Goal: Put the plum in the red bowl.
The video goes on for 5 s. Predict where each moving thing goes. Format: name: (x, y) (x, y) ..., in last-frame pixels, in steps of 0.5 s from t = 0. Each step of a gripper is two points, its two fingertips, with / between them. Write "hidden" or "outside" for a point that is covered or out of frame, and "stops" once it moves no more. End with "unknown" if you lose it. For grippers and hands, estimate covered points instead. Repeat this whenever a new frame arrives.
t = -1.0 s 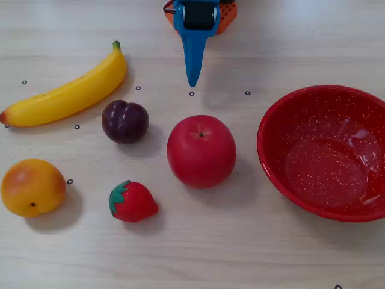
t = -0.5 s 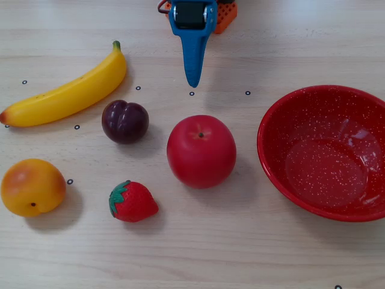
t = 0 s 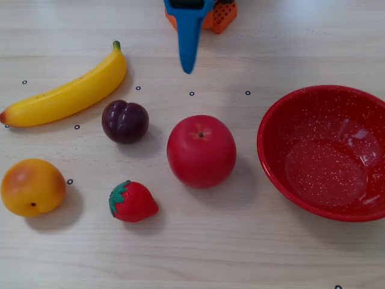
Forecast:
dark purple plum: (125, 122) (125, 122) (125, 122) (125, 122) (125, 122) (125, 122) (125, 116) (142, 92) (234, 41) (315, 16) (345, 88)
blue two-finger gripper: (188, 73)/(189, 70) (142, 58)/(156, 39) (115, 105)/(141, 62) (114, 136)/(134, 86) (114, 149)/(131, 100) (116, 154)/(131, 107) (119, 145)/(130, 103) (138, 118)/(146, 80) (241, 57)/(233, 36) (334, 28)/(309, 13) (371, 116)/(336, 73)

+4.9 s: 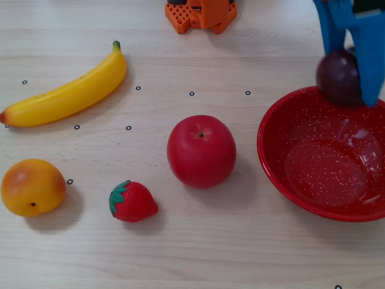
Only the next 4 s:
dark purple plum: (345, 78) (347, 127) (349, 176) (337, 151) (333, 141) stops
blue two-finger gripper: (371, 106)/(336, 63) (371, 157)/(337, 113) (377, 172)/(331, 126) (339, 74)/(318, 57) (272, 20)/(266, 14) (209, 28)/(208, 23) (191, 55)/(192, 52) (187, 82)/(188, 78) (188, 87)/(189, 83)

